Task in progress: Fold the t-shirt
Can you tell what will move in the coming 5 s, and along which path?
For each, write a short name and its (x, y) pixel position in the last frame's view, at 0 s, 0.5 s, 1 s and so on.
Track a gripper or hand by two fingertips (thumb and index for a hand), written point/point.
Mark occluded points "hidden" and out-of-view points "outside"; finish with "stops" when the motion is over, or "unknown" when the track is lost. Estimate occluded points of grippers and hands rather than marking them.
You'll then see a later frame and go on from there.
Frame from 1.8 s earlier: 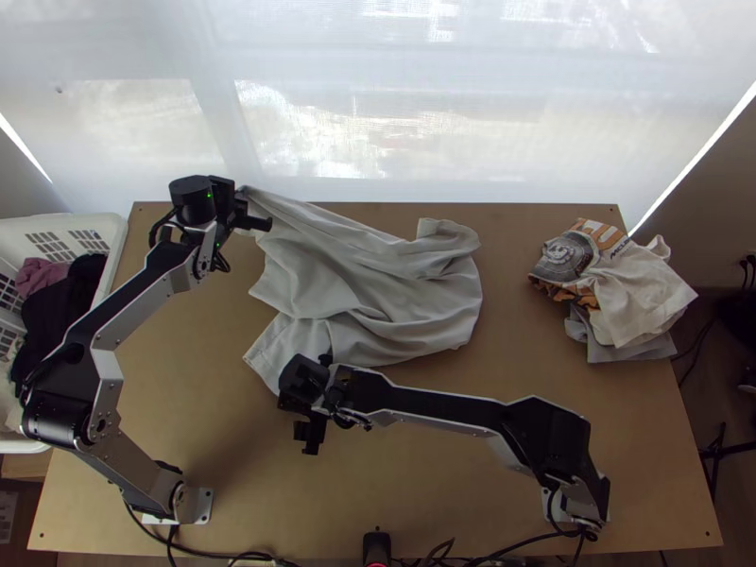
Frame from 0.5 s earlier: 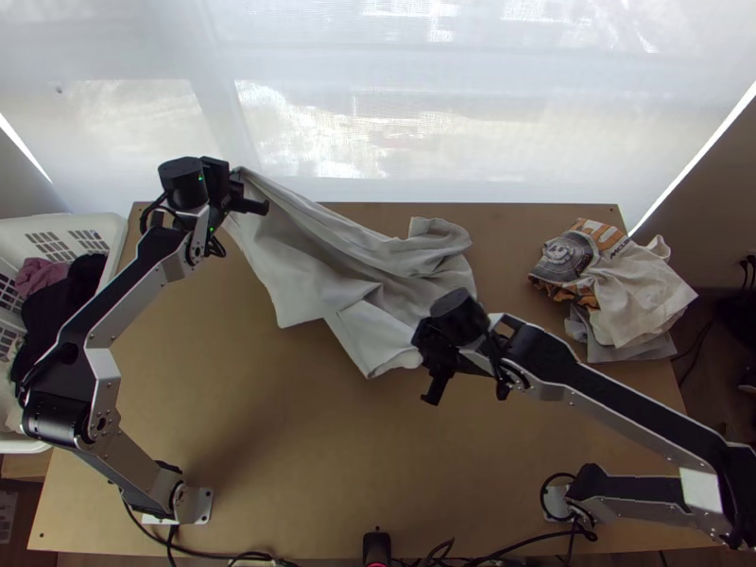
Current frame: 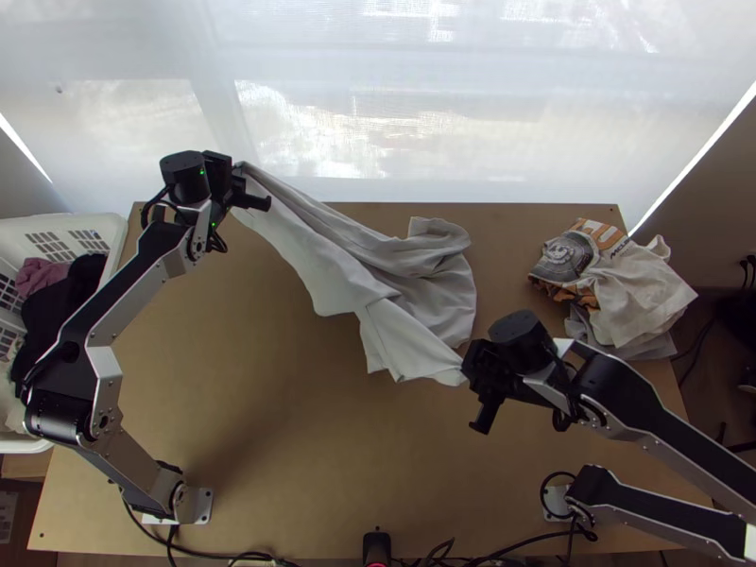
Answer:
light grey t-shirt: (373, 276) (371, 296) (371, 299) (372, 299) (374, 300) (375, 301) (380, 305) stops
robot's left gripper: (242, 167)/(242, 167) (237, 197)/(255, 202) (258, 246)/(293, 259) (232, 265)/(267, 280) (239, 266)/(264, 275) (254, 242)/(254, 242) (237, 202)/(237, 202) (257, 271)/(269, 274) (248, 289)/(270, 294) (251, 287)/(273, 292) (266, 285)/(267, 286)
robot's right gripper: (458, 370)/(459, 370) (476, 389)/(476, 388) (479, 383)/(479, 382) (484, 373)/(484, 373) (487, 370)/(487, 369) (498, 374)/(498, 374) (528, 399)/(528, 398) (530, 399)/(531, 398) (529, 395)/(530, 394) (528, 391)/(528, 390) (527, 388)/(528, 388)

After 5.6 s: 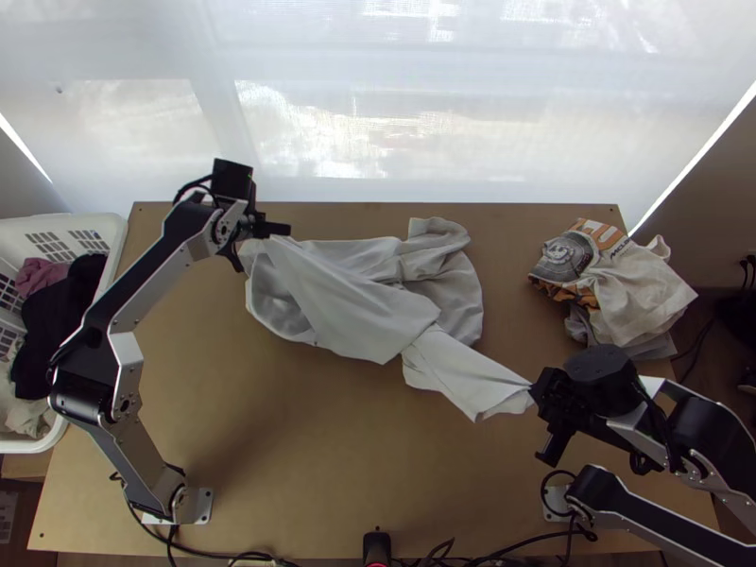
light grey t-shirt: (380, 306) (363, 283) (363, 291) (376, 303) (376, 302) (376, 302) (376, 302) (379, 301) (386, 300) stops
robot's left gripper: (255, 218)/(255, 218) (189, 141)/(189, 141) (188, 154)/(196, 153) (227, 202)/(266, 205) (282, 296)/(314, 319) (306, 334)/(329, 367) (318, 342)/(333, 368) (322, 329)/(322, 329) (303, 269)/(303, 269) (293, 228)/(297, 232) (271, 224)/(302, 243)
robot's right gripper: (528, 391)/(528, 390) (546, 408)/(547, 408) (567, 415)/(567, 414) (554, 390)/(554, 389) (533, 353)/(533, 353) (534, 345)/(535, 345) (538, 342)/(538, 341) (541, 340)/(542, 339) (542, 339)/(543, 338) stops

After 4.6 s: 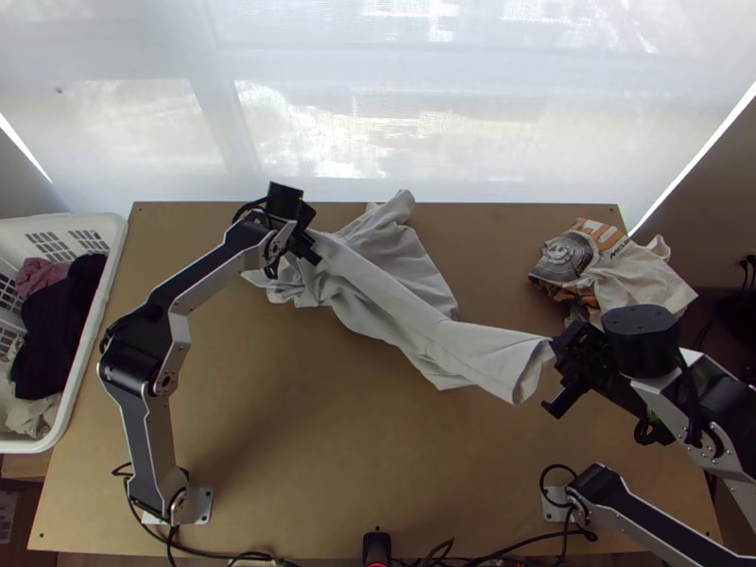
light grey t-shirt: (392, 300) (390, 300) (390, 300) (390, 300) (390, 300) (390, 299) (383, 285) (361, 253) (343, 236) (337, 250) (349, 214)
robot's left gripper: (290, 224)/(303, 236) (266, 231)/(299, 248) (277, 264)/(312, 276) (296, 280)/(324, 291) (303, 278)/(317, 284) (301, 264)/(301, 264) (243, 209)/(243, 209) (176, 142)/(176, 142) (56, 88)/(56, 88) (43, 113)/(43, 113) outside
robot's right gripper: (548, 340)/(549, 340) (547, 342)/(548, 341) (545, 345)/(546, 344) (547, 343)/(548, 342) (548, 342)/(548, 341) (548, 338)/(549, 337) (555, 302)/(556, 301) (602, 250)/(602, 250) (702, 186)/(704, 185) outside outside

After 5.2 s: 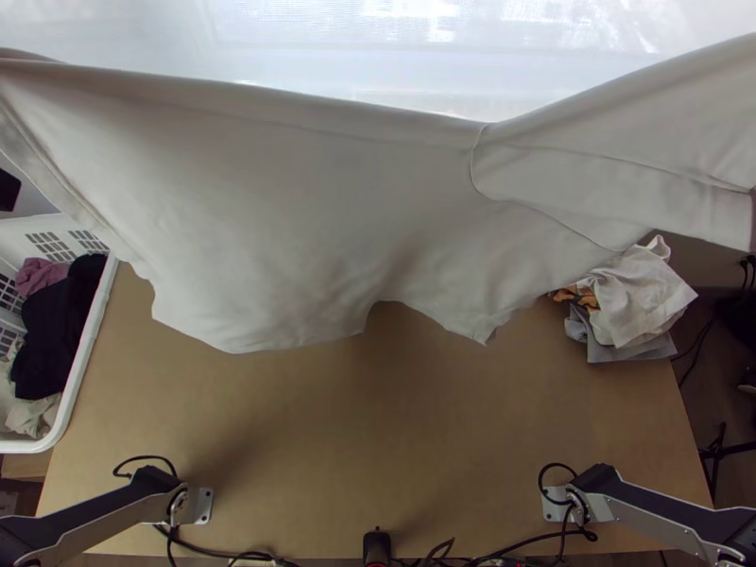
light grey t-shirt: (354, 200) (376, 203) (390, 248) (392, 275) (383, 287) (373, 286) (370, 285) (368, 284) (366, 283) stops
hand on the left: outside outside outside outside outside outside (280, 562)/(248, 559) (287, 553)/(253, 544) (294, 545)/(257, 528) (299, 541)/(264, 520) (292, 560)/(277, 537)
hand on the right: outside outside outside outside outside outside outside outside outside (447, 565)/(472, 545) (449, 565)/(471, 560)
robot's left gripper: outside outside (38, 77)/(38, 77) (156, 133)/(156, 133) (207, 160)/(207, 160) (228, 152)/(228, 152) (246, 148)/(246, 148) (254, 151)/(254, 151) (264, 148)/(264, 148) (259, 148)/(259, 148) (255, 147)/(255, 147)
robot's right gripper: outside outside outside (705, 73)/(707, 72) (559, 106)/(560, 106) (529, 118)/(529, 118) (506, 120)/(507, 120) (492, 120)/(493, 120) (485, 122)/(485, 122) (483, 123)/(484, 123) (480, 138)/(480, 138)

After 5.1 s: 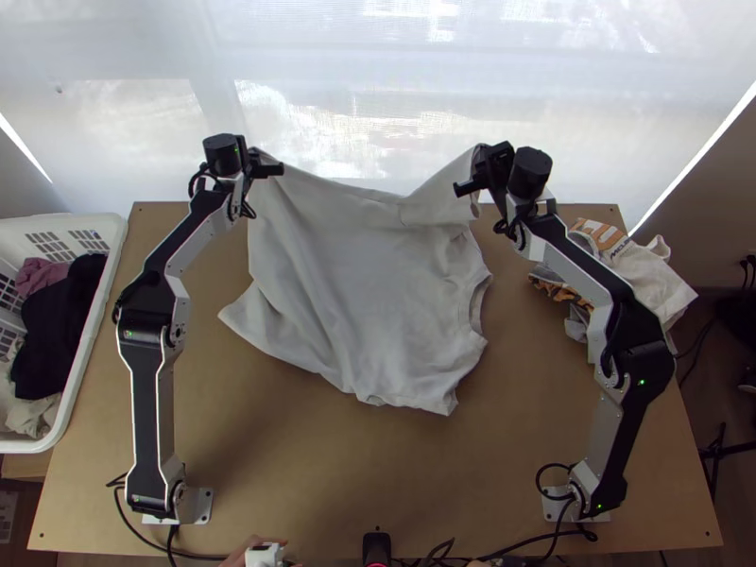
light grey t-shirt: (360, 286) (360, 288) (361, 292) (363, 296) (364, 299) (362, 303) stops
robot's left gripper: (255, 148)/(255, 148) (249, 157)/(249, 157) (245, 170)/(245, 170) (244, 183)/(244, 183) (237, 198)/(237, 198) (236, 218)/(236, 218) (241, 242)/(241, 242) (241, 260)/(244, 260) (220, 266)/(246, 268) (210, 296)/(237, 297) (217, 306)/(242, 307)
robot's right gripper: (479, 140)/(480, 140) (483, 150)/(483, 149) (485, 166)/(486, 166) (488, 191)/(488, 191) (495, 204)/(496, 204) (494, 231)/(494, 231) (486, 260)/(486, 260) (491, 271)/(495, 270) (485, 258)/(527, 240) (496, 249)/(543, 232) (497, 250)/(544, 231)

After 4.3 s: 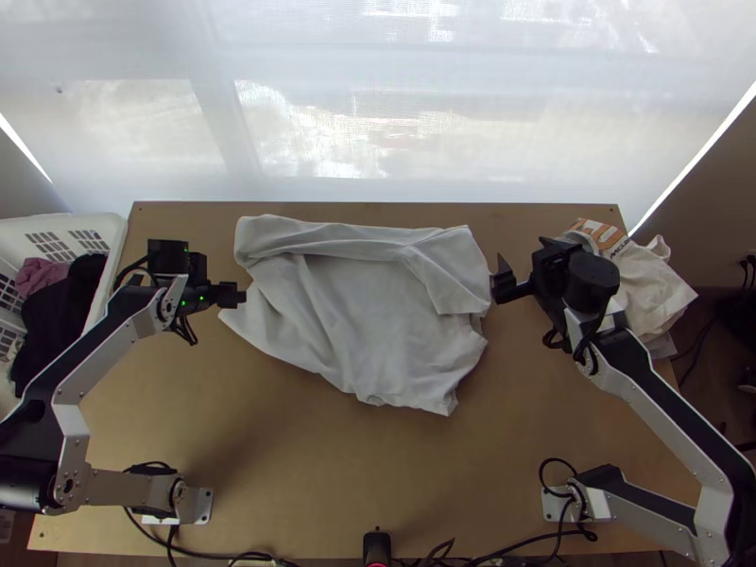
robot's left gripper: (210, 292)/(237, 294) (215, 303)/(241, 304) (225, 313)/(239, 314) (228, 317)/(228, 317) (214, 329)/(214, 329) (210, 358)/(210, 358) (203, 370)/(203, 370) (204, 366)/(204, 366) (203, 362)/(203, 362) (199, 356)/(199, 356) (198, 349)/(198, 349)
robot's right gripper: (494, 250)/(540, 232) (498, 249)/(545, 231) (496, 252)/(544, 232) (497, 256)/(545, 235) (488, 296)/(531, 270) (489, 332)/(530, 302) (487, 372)/(524, 341) (473, 413)/(500, 375) (453, 437)/(469, 395) (437, 427)/(448, 398) (439, 421)/(449, 396)

